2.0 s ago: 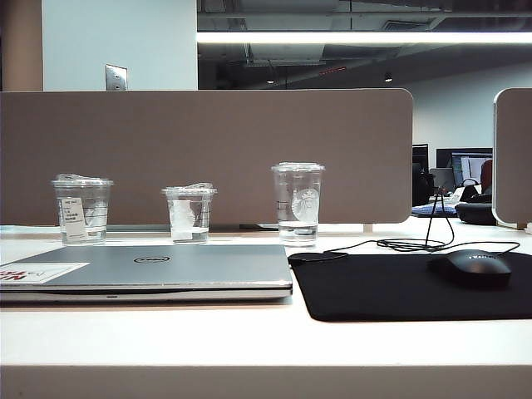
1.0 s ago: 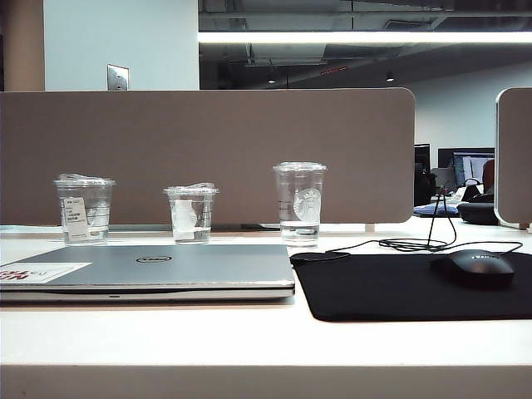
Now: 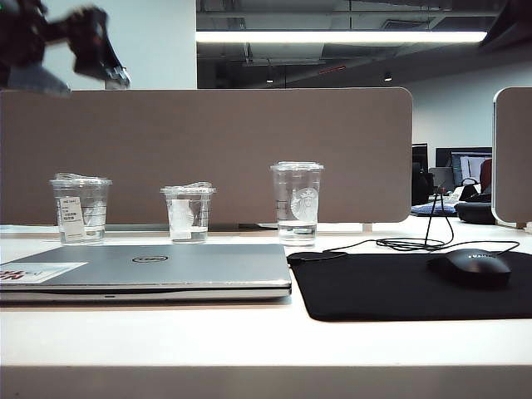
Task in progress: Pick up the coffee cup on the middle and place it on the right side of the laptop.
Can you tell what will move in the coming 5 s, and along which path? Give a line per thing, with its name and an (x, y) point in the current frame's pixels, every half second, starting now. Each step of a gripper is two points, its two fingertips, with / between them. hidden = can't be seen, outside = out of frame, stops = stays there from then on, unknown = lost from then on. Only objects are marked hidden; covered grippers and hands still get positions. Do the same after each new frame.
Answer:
short clear plastic lidded cup: (189, 214) (189, 214) (189, 214) (189, 214) (189, 213) (192, 206) (199, 183) (240, 115) (326, 91) (374, 190) (388, 219)
robot's left gripper: (68, 85)/(124, 78) (128, 156)/(176, 152) (156, 203)/(200, 199) (171, 214)/(213, 209) (173, 219)/(215, 214) (181, 218)/(208, 214) (190, 180)/(216, 175) (237, 103)/(258, 88) (326, 105)/(346, 82) (370, 206)/(396, 189) (374, 230)/(409, 222)
robot's right gripper: (495, 49)/(495, 49) (458, 70)/(458, 70) (452, 61)/(452, 61) (451, 70)/(451, 70) (451, 70)/(451, 70) (452, 78)/(452, 78) (452, 78)/(452, 78) (453, 76)/(453, 76) (455, 61)/(455, 61) (457, 50)/(457, 50) (457, 49)/(457, 49)

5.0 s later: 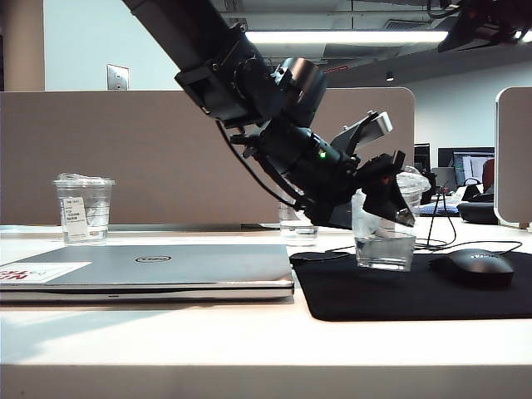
short clear plastic lidded cup: (388, 219) (379, 224) stops
robot's left gripper: (374, 230)/(409, 222) (347, 267)/(397, 259) (335, 267)/(392, 256) (316, 214)/(375, 192) (248, 59)/(250, 58) outside outside outside/(0, 66) (12, 82)/(16, 81) outside outside
robot's right gripper: (457, 49)/(457, 49) (459, 51)/(459, 51) (461, 44)/(461, 44) (465, 31)/(465, 31) (486, 2)/(486, 2) outside outside outside outside outside outside

